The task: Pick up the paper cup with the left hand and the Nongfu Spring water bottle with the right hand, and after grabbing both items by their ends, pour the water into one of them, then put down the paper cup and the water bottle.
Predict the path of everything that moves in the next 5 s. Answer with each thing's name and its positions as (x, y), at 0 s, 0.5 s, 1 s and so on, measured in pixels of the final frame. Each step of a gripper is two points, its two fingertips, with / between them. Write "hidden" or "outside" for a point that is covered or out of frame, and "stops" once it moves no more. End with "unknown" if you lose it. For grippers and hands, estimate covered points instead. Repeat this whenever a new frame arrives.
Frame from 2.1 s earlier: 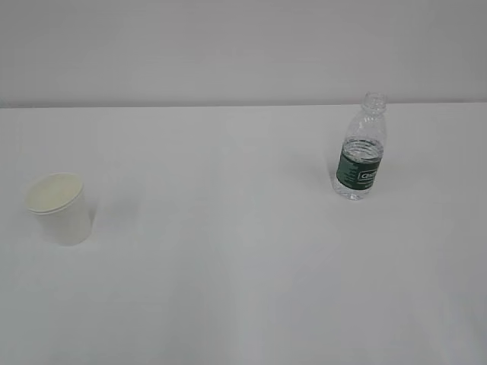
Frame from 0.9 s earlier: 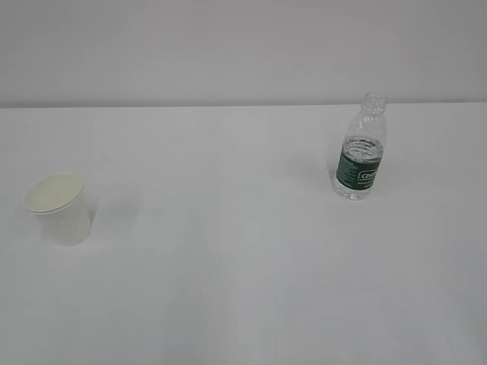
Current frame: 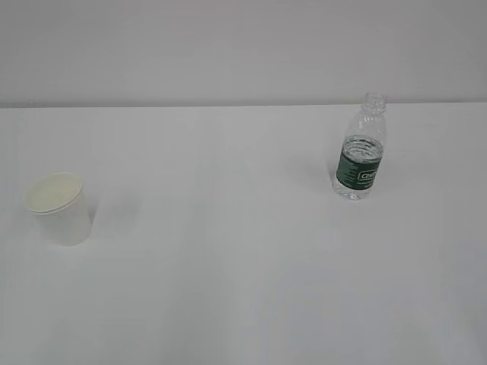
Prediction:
robot's left gripper: outside outside outside outside outside outside outside outside outside/(6, 127) outside/(14, 118) outside/(16, 117)
robot's right gripper: outside outside outside outside outside outside outside outside (440, 127)/(485, 121) (412, 154)/(454, 147) (392, 177)/(430, 170)

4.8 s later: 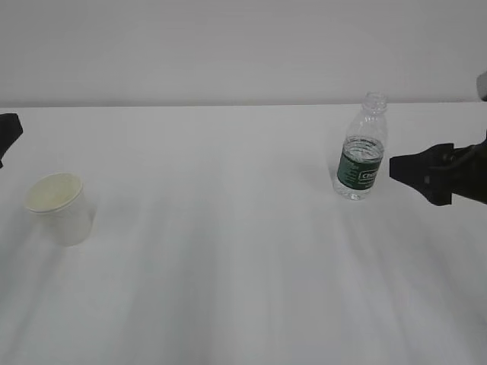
robot's right gripper: (394, 177)/(433, 170) (408, 175)/(445, 169) (446, 170)/(484, 168) (472, 197)/outside (465, 195)/outside (456, 228)/outside (451, 216)/outside (459, 177)/outside (457, 176)/outside stops

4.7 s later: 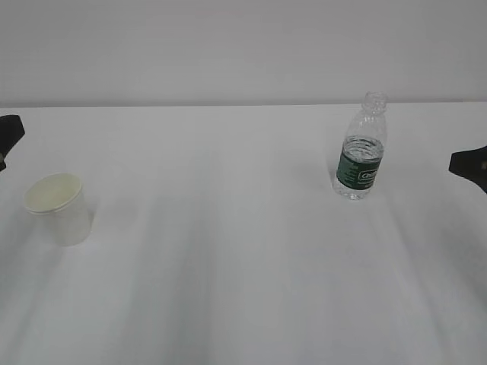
robot's right gripper: (454, 174)/outside (457, 176)/outside (460, 178)/outside (460, 178)/outside (459, 178)/outside (456, 178)/outside (447, 186)/(482, 188) (447, 173)/(482, 174) outside outside outside

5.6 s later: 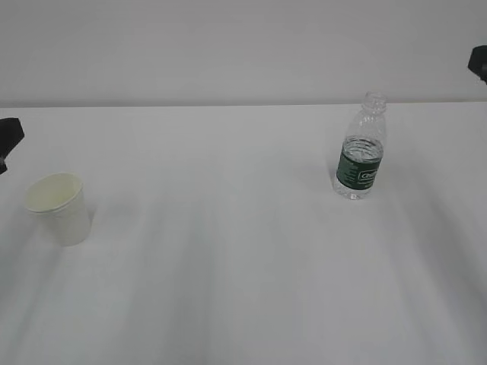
robot's left gripper: outside/(18, 123) outside/(18, 123) outside/(18, 123) outside/(18, 123) outside/(20, 118) outside/(13, 129) outside/(25, 145) outside/(27, 145) (22, 162)/(52, 168) (31, 203)/(60, 208) (18, 201)/(48, 204)
robot's right gripper: (473, 62)/outside (461, 53)/outside (447, 102)/outside (436, 144)/(477, 142) (394, 169)/(429, 165) (388, 168)/(423, 161) (382, 183)/(416, 178) (378, 198)/(420, 193) (369, 188)/(410, 184) (359, 178)/(399, 174) (356, 171)/(394, 167)

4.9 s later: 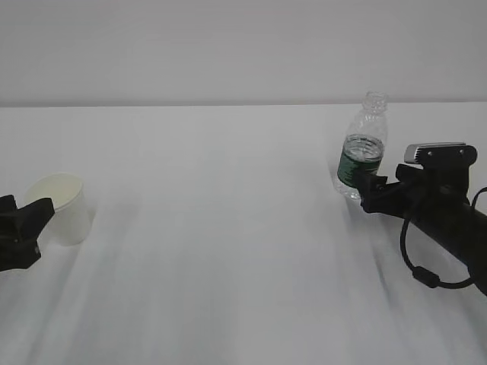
robot's right gripper: (356, 175)/(395, 171) (350, 164)/(387, 159) (340, 169)/(375, 165) (337, 161)/(371, 157) (337, 154)/(370, 150) (335, 166)/(367, 163) (334, 161)/(366, 158) (335, 161)/(366, 157) (337, 158)/(368, 155) (341, 157)/(368, 155) (341, 158)/(368, 154)

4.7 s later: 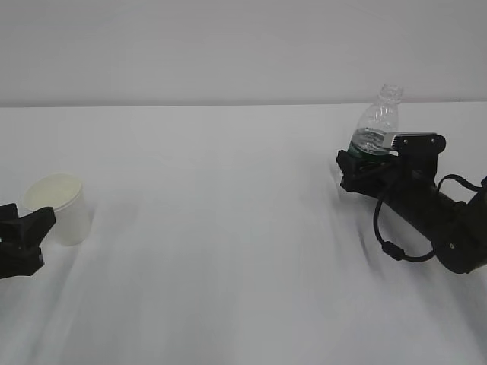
clear water bottle with green label: (371, 141) (368, 143) (368, 143) (368, 143) (369, 143) (370, 142) (372, 142) (380, 141) (387, 141) (401, 153) (411, 165)
robot's right gripper: (342, 157)/(368, 155) (339, 158)/(370, 154) (338, 158)/(371, 153) (339, 156)/(371, 151) (342, 155)/(368, 152) (343, 155)/(367, 152) (342, 155)/(365, 151) (344, 165)/(368, 157) (357, 162)/(383, 153) (370, 170)/(397, 161) (373, 194)/(400, 184)

